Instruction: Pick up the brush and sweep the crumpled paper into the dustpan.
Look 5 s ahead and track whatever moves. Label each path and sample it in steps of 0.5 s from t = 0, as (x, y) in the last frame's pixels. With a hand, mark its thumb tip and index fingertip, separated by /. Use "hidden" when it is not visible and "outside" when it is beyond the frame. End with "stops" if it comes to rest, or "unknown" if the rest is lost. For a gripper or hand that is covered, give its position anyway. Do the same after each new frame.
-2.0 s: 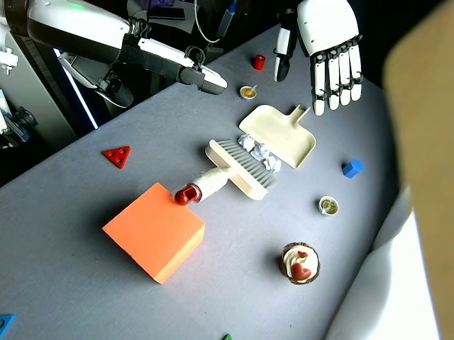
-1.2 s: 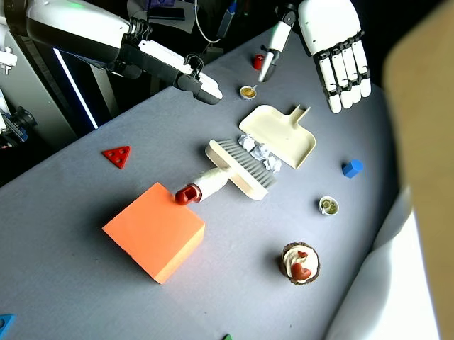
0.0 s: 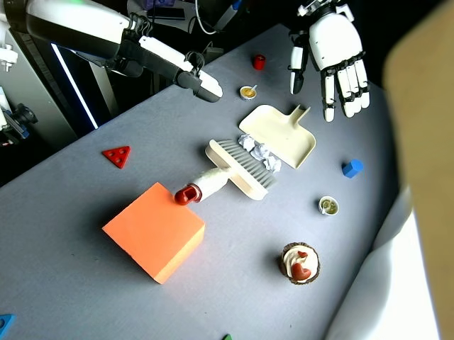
cream dustpan: (279, 135) (279, 135) (279, 135) (279, 135) (279, 136) (277, 135) (273, 131) (276, 136) (279, 139) (278, 142) (282, 144)
left robot hand: (136, 72)/(215, 98) (136, 73)/(215, 99) (138, 74)/(215, 98) (138, 74)/(214, 100) (137, 94)/(207, 131) (140, 121)/(207, 160) (149, 144)/(212, 181) (156, 177)/(213, 200) (164, 180)/(226, 193) (180, 180)/(250, 195) (196, 180)/(252, 199)
right robot hand: (294, 92)/(329, 119) (292, 97)/(321, 119) (289, 99)/(318, 120) (285, 104)/(312, 125) (279, 108)/(306, 128) (279, 111)/(301, 126) (283, 110)/(299, 122) (290, 115)/(304, 127) (294, 118)/(309, 130) (296, 120)/(310, 134) (300, 122)/(314, 135)

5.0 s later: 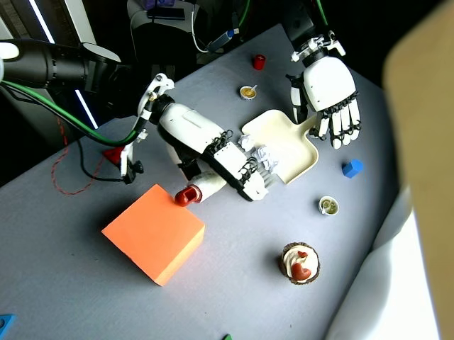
cream brush with red-tipped handle: (230, 173) (231, 172) (233, 171) (231, 172) (233, 148) (241, 139) (245, 140) (248, 142) (257, 137) (266, 128) (270, 129)
left robot hand: (196, 180)/(252, 199) (201, 190)/(238, 204) (205, 201)/(224, 209) (210, 210)/(208, 208) (229, 191)/(213, 170) (238, 172)/(229, 140) (241, 167)/(237, 135) (242, 166)/(241, 135) (253, 160)/(252, 132) (261, 155)/(259, 134) (261, 162)/(257, 138)

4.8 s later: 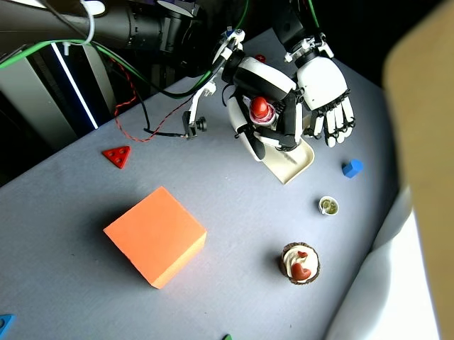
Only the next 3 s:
cream brush with red-tipped handle: (267, 127) (273, 132) (260, 138) (247, 155) (234, 172) (231, 179) (230, 185)
left robot hand: (260, 158)/(257, 136) (264, 168)/(257, 140) (253, 178)/(248, 155) (239, 193)/(232, 177) (225, 208)/(215, 198) (216, 197)/(241, 197) (207, 179)/(278, 190)
right robot hand: (294, 119)/(309, 135) (294, 119)/(310, 135) (294, 119)/(309, 135) (291, 122)/(309, 136) (288, 125)/(309, 137) (289, 125)/(321, 143) (290, 124)/(337, 149)

